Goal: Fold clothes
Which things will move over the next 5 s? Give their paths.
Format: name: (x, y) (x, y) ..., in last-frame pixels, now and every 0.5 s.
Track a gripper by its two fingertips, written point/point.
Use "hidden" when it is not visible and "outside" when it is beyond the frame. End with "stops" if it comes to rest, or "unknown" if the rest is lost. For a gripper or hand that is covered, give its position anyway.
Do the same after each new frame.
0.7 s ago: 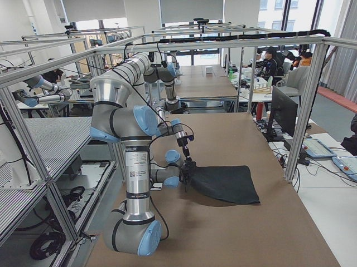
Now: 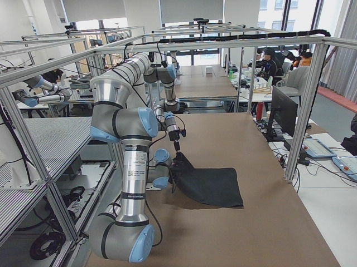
black garment: (208, 185) (212, 186) (216, 186) (218, 187) (219, 188) (221, 189) stops
left gripper: (177, 184)/(177, 182) (187, 183)/(187, 182) (197, 183)/(198, 181) (202, 186)/(204, 184) (206, 186)/(208, 185) (208, 186)/(212, 184) (211, 185)/(215, 184) (214, 187)/(218, 186) (216, 191)/(221, 190) (229, 197)/(232, 195) (254, 201)/(255, 199)
right gripper: (177, 152)/(179, 152) (187, 151)/(189, 150) (197, 150)/(199, 149) (207, 153)/(209, 152) (213, 154)/(215, 153) (217, 154)/(220, 152) (221, 154)/(225, 152) (224, 152)/(229, 149) (226, 147)/(230, 145) (227, 145)/(232, 143) (230, 145)/(235, 144)

